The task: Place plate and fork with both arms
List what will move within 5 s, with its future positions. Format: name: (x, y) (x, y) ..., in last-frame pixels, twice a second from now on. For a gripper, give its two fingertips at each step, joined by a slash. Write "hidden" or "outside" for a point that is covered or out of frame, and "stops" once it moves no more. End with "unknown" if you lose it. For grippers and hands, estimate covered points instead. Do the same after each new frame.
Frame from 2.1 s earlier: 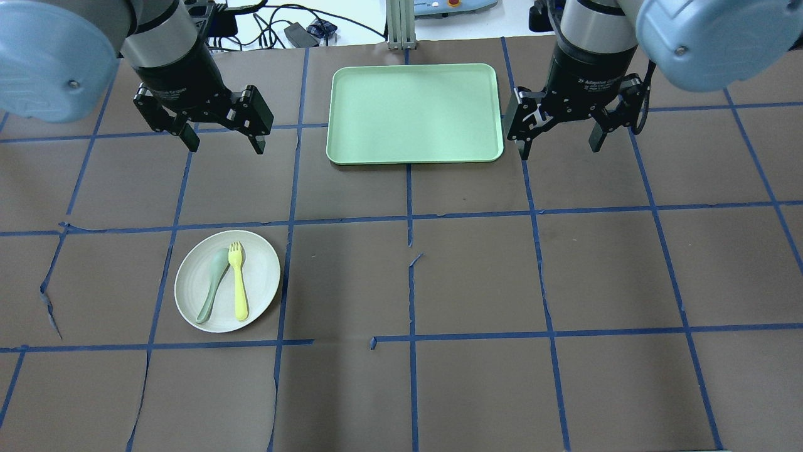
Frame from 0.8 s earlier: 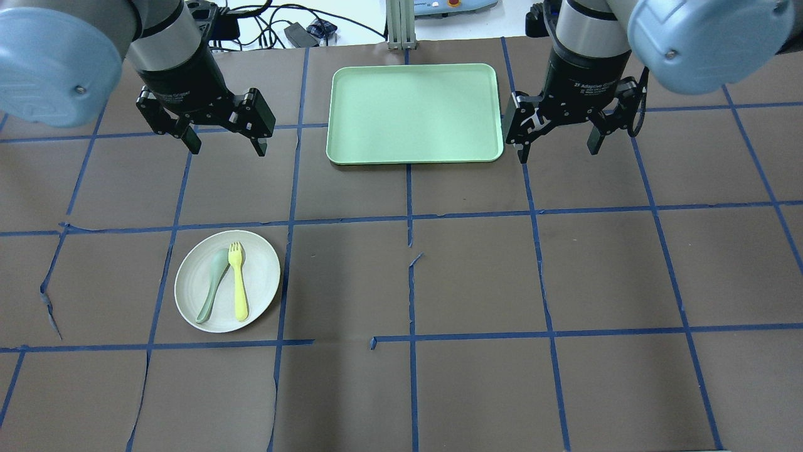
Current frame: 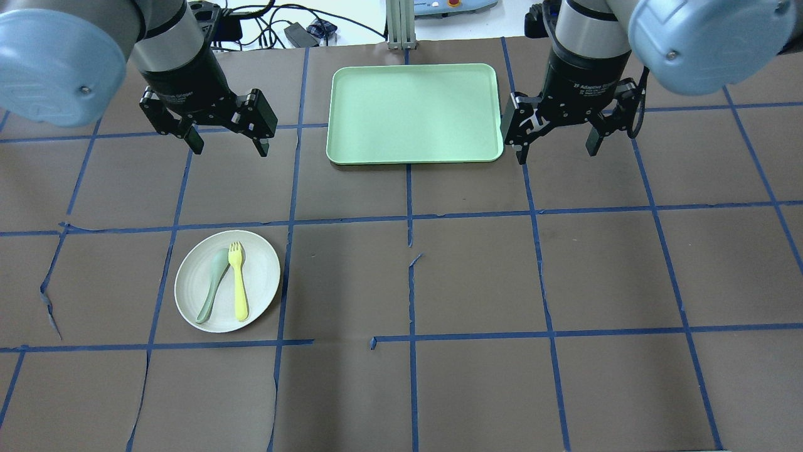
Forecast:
robot's left gripper: (204, 151)/(264, 152) (206, 152)/(265, 154) (205, 150)/(264, 153) (203, 148)/(263, 152) (206, 151)/(265, 155) (163, 159)/(223, 165) (98, 200)/(154, 198) (117, 239)/(163, 236) (140, 263)/(181, 261) (157, 281)/(193, 279) (169, 286)/(194, 285)
robot's right gripper: (523, 158)/(586, 151) (521, 161)/(584, 154) (519, 162)/(582, 156) (518, 166)/(580, 159) (517, 165)/(578, 158) (516, 162)/(577, 155) (515, 162)/(576, 156) (512, 164)/(573, 157) stops

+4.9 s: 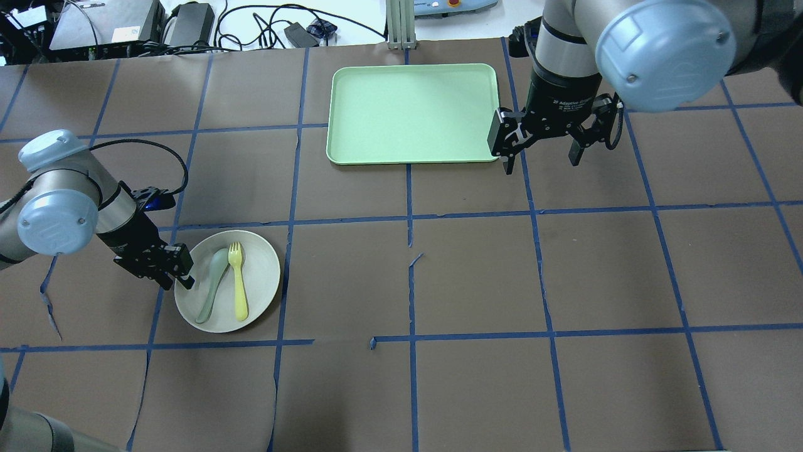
white round plate: (227, 280) (221, 276) (213, 246) (235, 202) (299, 144) (347, 111) (385, 94) (401, 94) (407, 100) (413, 107) (415, 109)
yellow plastic fork: (238, 280) (233, 276) (225, 249) (248, 204) (309, 147) (355, 114) (391, 98) (407, 97) (413, 103) (419, 109) (422, 110)
pale green spoon: (213, 284) (207, 277) (198, 248) (222, 207) (286, 151) (335, 119) (373, 103) (389, 102) (395, 108) (401, 115) (403, 117)
robot's left gripper: (167, 287)/(194, 285) (181, 281)/(184, 281) (164, 249)/(166, 249) (188, 208)/(190, 207) (254, 154)/(256, 153) (303, 116)/(305, 115) (347, 104)/(349, 103) (365, 117)/(366, 116) (374, 123)/(376, 122) (353, 112)/(376, 100) (258, 125)/(298, 110)
robot's right gripper: (510, 169)/(570, 162) (510, 168)/(570, 161) (510, 168)/(570, 160) (511, 167)/(570, 160) (512, 168)/(572, 160) (511, 168)/(571, 161) (510, 169)/(570, 162) (507, 174)/(567, 166) (506, 178)/(565, 170) (504, 166)/(562, 157) (488, 137)/(538, 126)

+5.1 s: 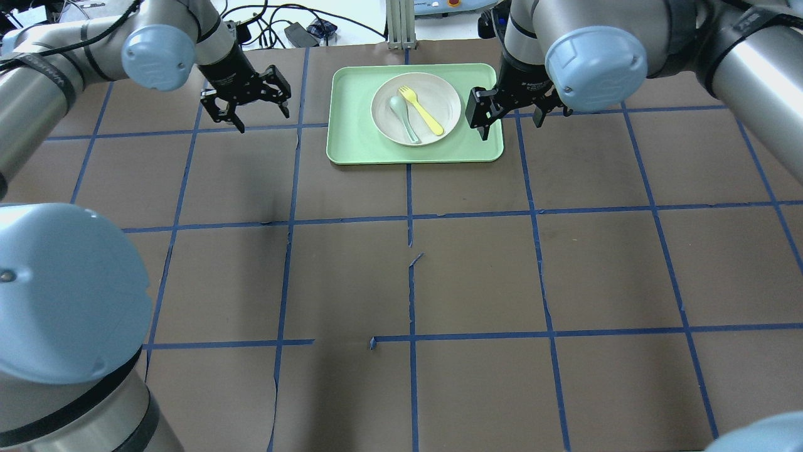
yellow plastic fork: (422, 110) (422, 110) (422, 110) (422, 110) (422, 110) (422, 110) (422, 110) (424, 108) (431, 97) (472, 93) (485, 99)
robot's left gripper: (243, 131)/(284, 117) (180, 150)/(227, 144) (180, 162)/(226, 155) (181, 163)/(227, 157) (178, 162)/(225, 156) (179, 168)/(225, 162) (180, 171)/(226, 165) (180, 173)/(226, 167) stops
robot's right gripper: (484, 133)/(534, 122) (447, 122)/(491, 108) (428, 120)/(467, 106) (423, 120)/(456, 106) (423, 109)/(444, 100) (419, 113)/(438, 105) (419, 117)/(437, 109) (424, 114)/(431, 111) (433, 102)/(440, 99) (474, 99)/(482, 95) (483, 106)/(491, 105)

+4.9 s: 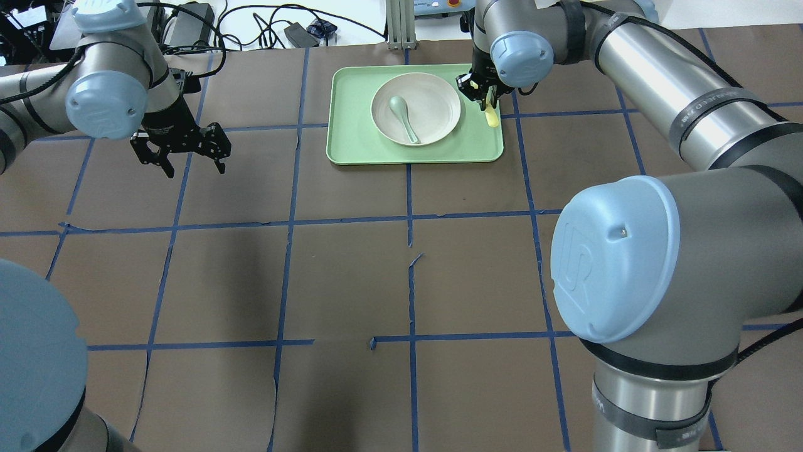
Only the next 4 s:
yellow plastic fork: (487, 98) (475, 107) stops
robot's left gripper: (175, 176)/(222, 171) (174, 175)/(221, 170) (174, 173)/(221, 169) (169, 169)/(218, 164) (163, 170)/(214, 165) (146, 163)/(201, 159) (144, 159)/(203, 156) (185, 149)/(245, 146) (188, 144)/(249, 143)
robot's right gripper: (485, 105)/(494, 103) (472, 112)/(480, 112) (469, 112)/(486, 112) (466, 107)/(507, 104) (500, 105)/(550, 97) (547, 107)/(609, 100) (535, 127)/(600, 124) (533, 132)/(598, 129) (532, 133)/(597, 129)

